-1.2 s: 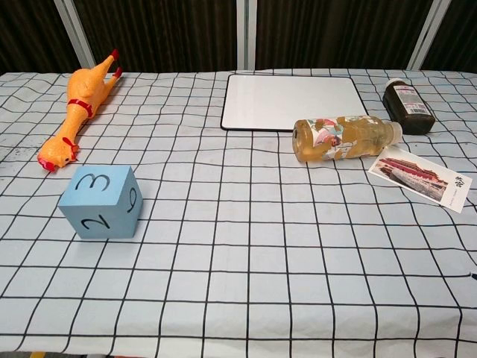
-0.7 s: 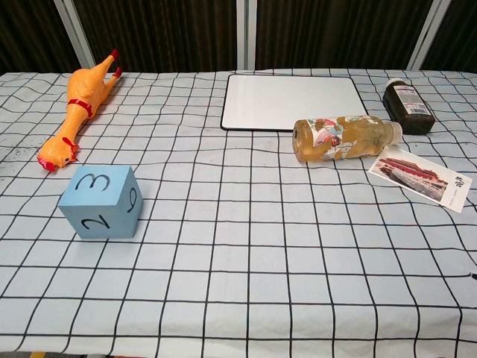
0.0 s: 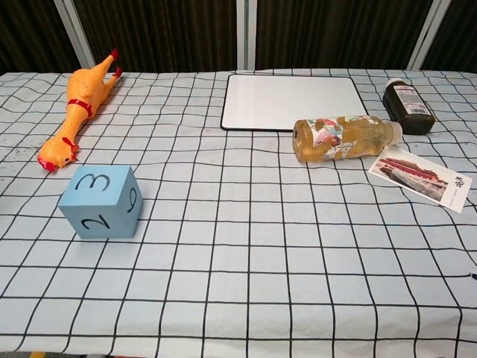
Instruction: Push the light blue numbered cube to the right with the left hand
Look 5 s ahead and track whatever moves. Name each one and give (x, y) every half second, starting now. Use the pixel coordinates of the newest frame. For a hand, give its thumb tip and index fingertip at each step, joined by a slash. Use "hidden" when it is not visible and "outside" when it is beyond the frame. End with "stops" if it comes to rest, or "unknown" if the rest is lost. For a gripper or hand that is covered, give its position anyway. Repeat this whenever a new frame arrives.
light blue numbered cube: (102, 202) (102, 202) (102, 202) (102, 198) (95, 189) (107, 176) (109, 173) (114, 172) (129, 168) (140, 165) (134, 166)
left robot hand: outside outside (4, 250)/(36, 231) (26, 236)/(63, 222) (21, 209)/(55, 196) (43, 183)/(77, 175) (55, 170)/(86, 160) (68, 158)/(98, 147) (91, 150)/(124, 138) (108, 141)/(140, 133) (105, 137)/(135, 131)

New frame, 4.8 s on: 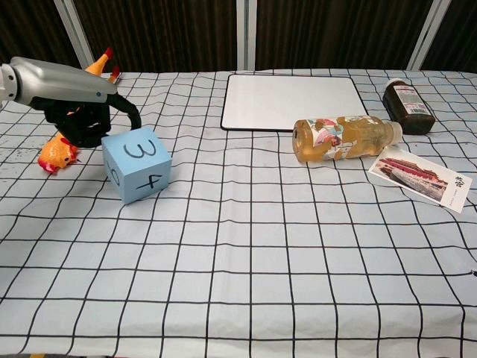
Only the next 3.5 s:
light blue numbered cube: (136, 164) (128, 169) (128, 169) (128, 169) (134, 167) (138, 165) (143, 164) (146, 163)
left robot hand: (104, 139)/(136, 131) (106, 131)/(133, 131) (97, 125)/(123, 126) (97, 139)/(122, 136) (110, 139)/(134, 136) (123, 136)/(147, 133) (131, 136)/(155, 133) (137, 131)/(162, 132)

